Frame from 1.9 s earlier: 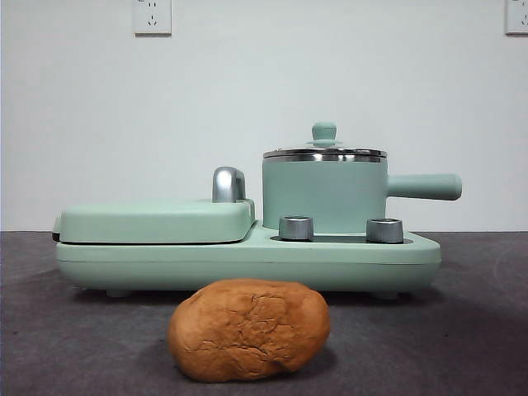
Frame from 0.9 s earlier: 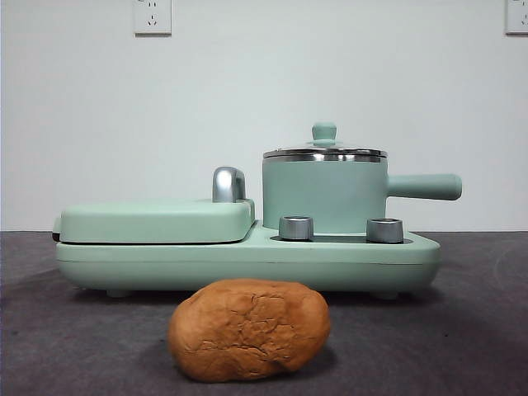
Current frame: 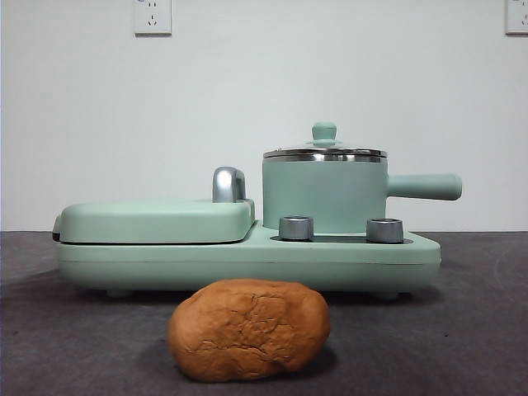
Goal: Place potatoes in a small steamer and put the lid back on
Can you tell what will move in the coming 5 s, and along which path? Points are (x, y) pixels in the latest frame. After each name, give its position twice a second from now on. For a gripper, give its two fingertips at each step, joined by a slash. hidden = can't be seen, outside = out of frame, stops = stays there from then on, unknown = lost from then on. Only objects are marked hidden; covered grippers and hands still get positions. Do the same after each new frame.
left gripper: outside outside outside (91, 25)/(113, 14) (174, 64)/(197, 49) (237, 85)/(262, 72) (291, 101)/(316, 90) (311, 125)/(335, 117) (314, 139)/(339, 134) (328, 139)/(339, 135) (332, 137)/(339, 134)

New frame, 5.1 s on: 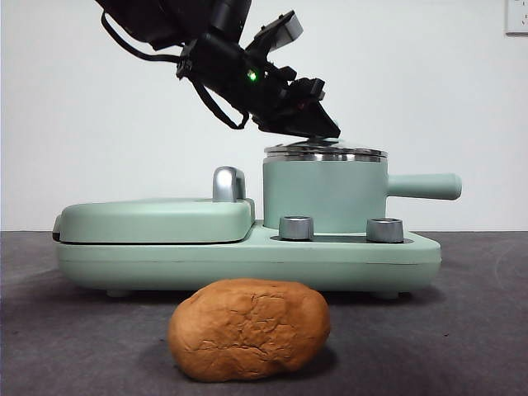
brown potato: (248, 330) (248, 330) (248, 330) (248, 330) (248, 330) (248, 330) (248, 330) (248, 330) (251, 312) (263, 236) (339, 54)
glass lid with green knob: (326, 144) (298, 95) (240, 49) (176, 22) (103, 18) (60, 18) (52, 20) stops
left gripper: (332, 136)/(339, 134) (302, 82)/(312, 77) (239, 27)/(252, 23) outside outside outside outside outside outside outside outside
right gripper: outside outside outside outside (464, 25)/(469, 54) (381, 88)/(379, 113) (309, 219)/(322, 214) (274, 315)/(294, 297) (266, 336)/(295, 314) (274, 245)/(322, 233) (337, 40)/(387, 53)

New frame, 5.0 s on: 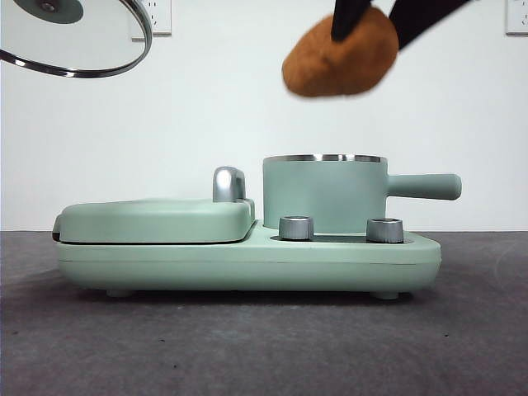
brown potato: (340, 54) (327, 68) (319, 142) (317, 161) hidden hidden hidden hidden hidden hidden hidden
glass lid with green knob: (49, 21) (49, 21) (49, 21) (49, 21) (53, 17) (62, 6) (103, 7) (185, 56) (262, 95) (306, 99) (319, 124)
left gripper: outside outside outside outside outside outside outside (221, 61)/(233, 54) (265, 78)/(276, 73) (309, 87)/(320, 82) (324, 113)/(332, 109)
right gripper: (337, 39)/(388, 53) (322, 63)/(359, 67) (314, 141)/(345, 139) (314, 166)/(339, 163) (332, 137)/(357, 138) (366, 47)/(402, 58) (417, 5)/(458, 24) outside outside outside outside

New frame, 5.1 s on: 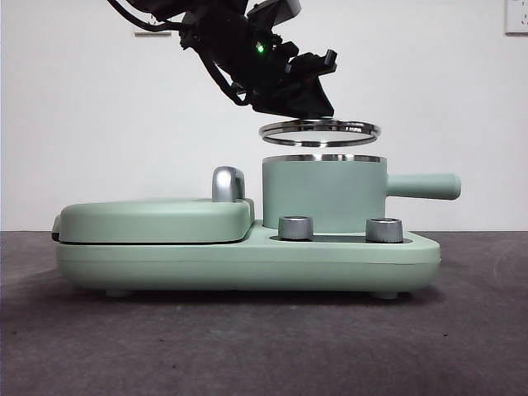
glass lid with green knob: (320, 127) (323, 139) (325, 140) (326, 144) stops
left gripper: (325, 117)/(333, 113) (329, 133)/(337, 129) (331, 134)/(339, 130) (331, 139)/(340, 134) (318, 140)/(339, 137) (286, 103)/(314, 94) (219, 62)/(250, 46) (135, 38)/(168, 15) (59, 34)/(96, 7) (33, 33)/(59, 14) (39, 20)/(46, 15)
right gripper: outside outside outside outside outside outside outside outside (522, 10)/(526, 16) (516, 8)/(521, 13) (505, 1)/(512, 5)

